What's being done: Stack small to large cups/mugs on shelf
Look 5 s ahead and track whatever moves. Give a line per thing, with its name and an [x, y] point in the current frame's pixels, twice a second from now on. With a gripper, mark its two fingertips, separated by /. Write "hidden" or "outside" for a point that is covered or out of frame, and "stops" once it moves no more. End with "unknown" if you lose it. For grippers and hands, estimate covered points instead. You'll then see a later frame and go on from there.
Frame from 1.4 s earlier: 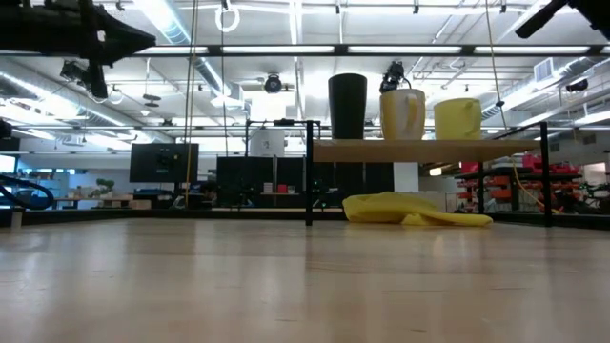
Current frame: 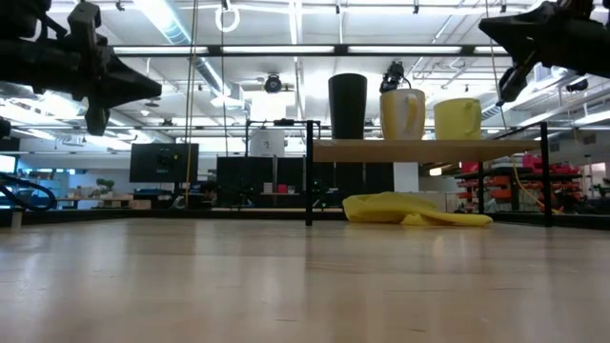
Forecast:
robot's left gripper: [162, 92]/[162, 89] [158, 79]/[157, 76] [155, 92]/[154, 90] [150, 110]/[149, 108] [158, 87]/[157, 85] stops
robot's right gripper: [479, 27]/[477, 30] [488, 14]/[486, 17] [484, 36]/[482, 39] [476, 60]/[475, 62] [477, 52]/[475, 55] [473, 67]/[471, 69] [472, 89]/[471, 91] stops

